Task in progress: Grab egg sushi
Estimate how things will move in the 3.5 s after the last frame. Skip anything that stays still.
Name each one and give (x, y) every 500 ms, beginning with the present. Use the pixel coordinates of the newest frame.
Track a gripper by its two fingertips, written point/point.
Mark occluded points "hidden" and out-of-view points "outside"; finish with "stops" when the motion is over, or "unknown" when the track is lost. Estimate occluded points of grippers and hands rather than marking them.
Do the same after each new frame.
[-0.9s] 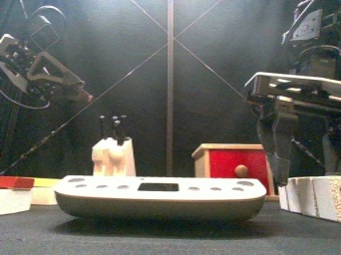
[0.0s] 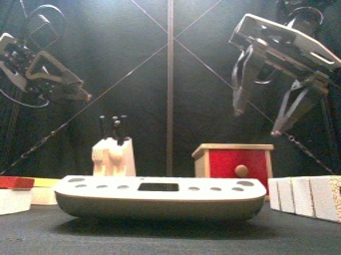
left gripper: (83, 84)/(91, 98) (82, 80)/(89, 96) (81, 77)/(88, 95) (68, 95)/(77, 112) (41, 145)/(54, 157) (36, 174)/(52, 179) (38, 176)/(54, 180) (39, 179)/(55, 182)
right gripper: (238, 114)/(274, 134) (211, 80)/(234, 102) (185, 45)/(193, 71) (204, 42)/(208, 64) (221, 23)/(223, 48) (232, 20)/(232, 44) stops

